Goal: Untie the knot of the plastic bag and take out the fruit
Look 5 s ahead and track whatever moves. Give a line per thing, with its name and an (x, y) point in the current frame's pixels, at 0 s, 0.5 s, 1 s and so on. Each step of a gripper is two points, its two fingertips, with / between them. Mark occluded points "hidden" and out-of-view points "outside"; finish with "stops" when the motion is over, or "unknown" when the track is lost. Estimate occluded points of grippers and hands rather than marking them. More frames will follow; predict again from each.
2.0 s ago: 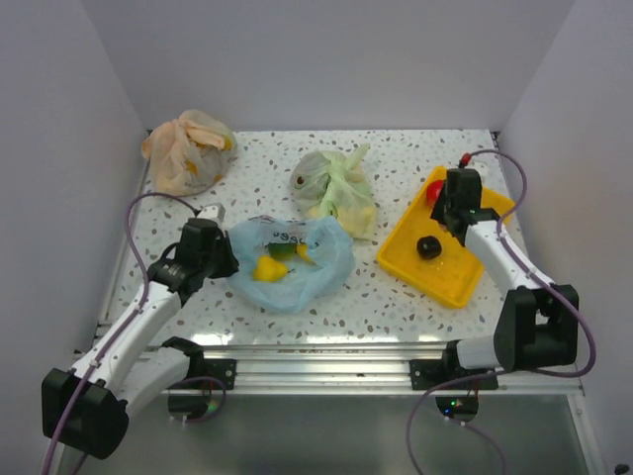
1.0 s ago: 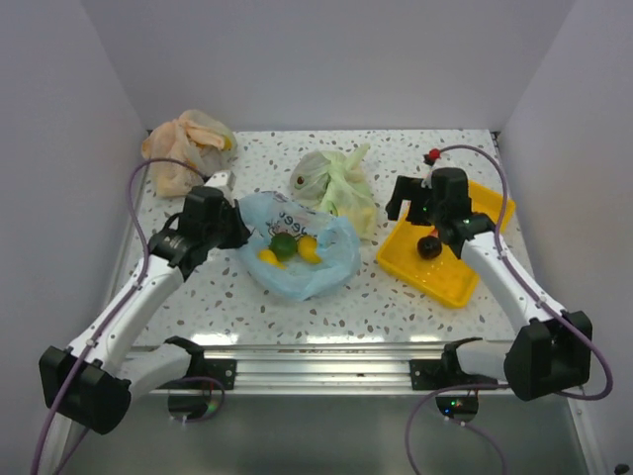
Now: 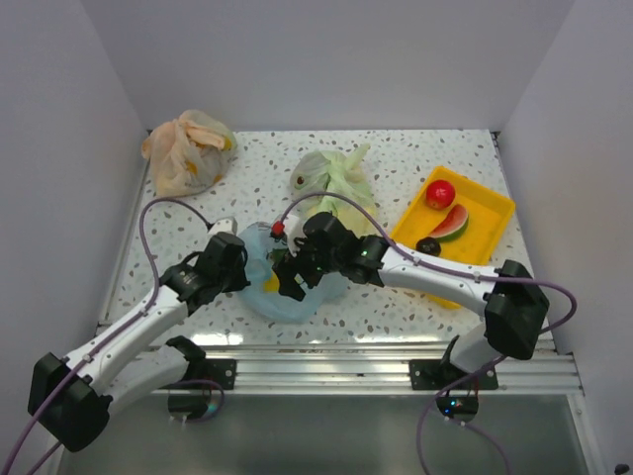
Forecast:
yellow pear: (276, 283) (281, 283) (284, 280) (286, 283) (283, 284) (290, 263) (335, 188) hidden (425, 216) hidden (425, 220)
robot's right gripper: (281, 290)/(296, 267) (271, 272)/(290, 254) (268, 267)/(288, 249) (264, 289)/(282, 267) (271, 296)/(286, 275) (273, 271)/(290, 249) (351, 193)/(381, 184) (419, 214)/(446, 219) (417, 212)/(450, 220) (335, 219)/(365, 204) (280, 264)/(300, 243)

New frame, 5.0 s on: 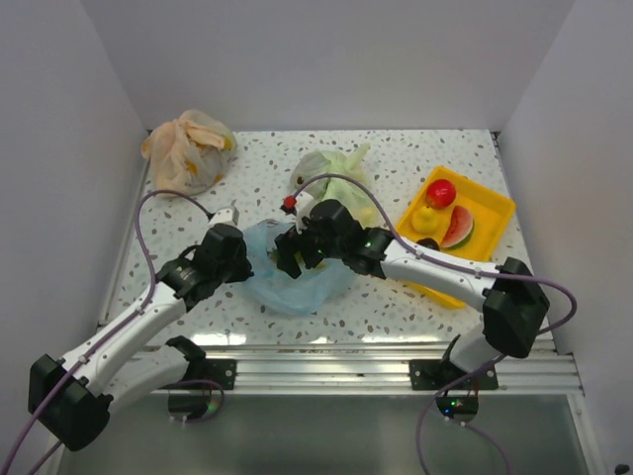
green lime: (285, 255) (287, 255) (287, 253) (287, 248) (296, 230) hidden (408, 246) (412, 257) (412, 257) (412, 257) hidden
yellow lemon: (313, 256) (314, 256) hidden (315, 251) (315, 251) (315, 251) (315, 251) (315, 251) (315, 252) (308, 260) (274, 284)
robot's right gripper: (279, 265)/(300, 245) (276, 265)/(298, 249) (273, 258)/(293, 244) (273, 257)/(292, 242) (280, 245)/(298, 224) (381, 208)/(409, 203) (397, 238)/(432, 239) (351, 217)/(384, 207) (317, 235)/(346, 222) (313, 238)/(313, 238) (296, 242)/(296, 242)

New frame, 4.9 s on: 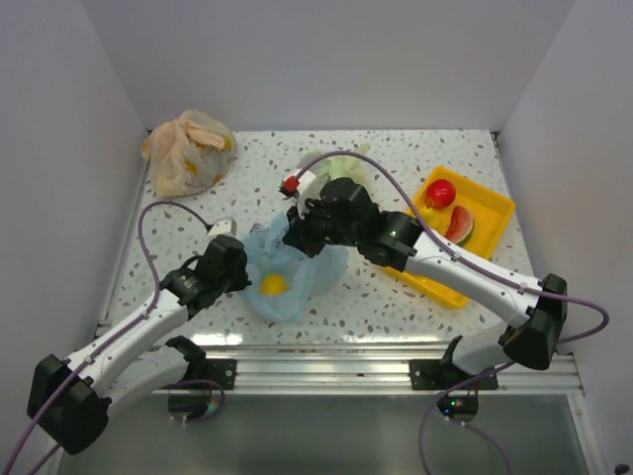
light blue plastic bag: (292, 267) (300, 264) (298, 268) (293, 269) (291, 270) (293, 272) (294, 272) (295, 272) (295, 272) (287, 269) (269, 259)
yellow lemon: (274, 285) (278, 279) (271, 279) (275, 281) (275, 284) (278, 284) (299, 225) hidden (444, 264) stops
robot's left gripper: (246, 274)/(246, 274) (241, 272)/(241, 272) (241, 270)/(241, 270) (240, 272)/(240, 272) (241, 275)/(241, 275) (241, 275)/(241, 275) (239, 274)/(239, 274) (238, 274)/(238, 274) (238, 274)/(238, 274) (232, 268)/(232, 268) (204, 252)/(217, 248)
robot's right gripper: (285, 238)/(285, 238) (328, 246)/(347, 236) (308, 218)/(340, 197) (272, 266)/(297, 246) (260, 295)/(285, 277) (265, 291)/(281, 279) (282, 245)/(302, 227) (396, 202)/(423, 201) (437, 246)/(464, 260) (438, 225)/(470, 243) (462, 201)/(498, 218)

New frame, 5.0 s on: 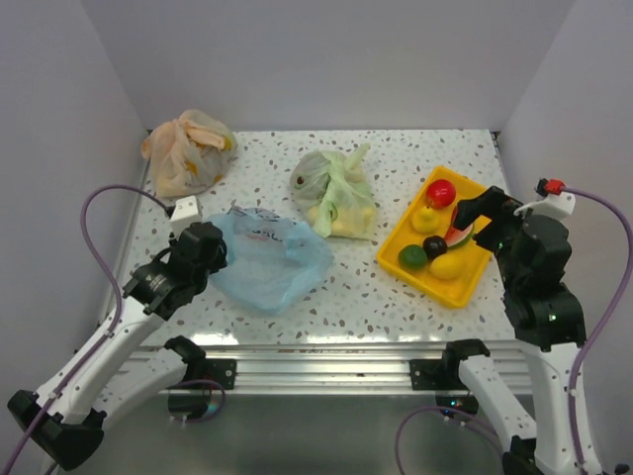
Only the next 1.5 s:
robot's left gripper: (204, 252)/(217, 248) (171, 250)/(207, 237) (114, 255)/(146, 238) (100, 264)/(128, 244)
robot's right gripper: (462, 201)/(498, 218) (485, 208)/(527, 220) (513, 243)/(560, 253) (506, 244)/(554, 254)

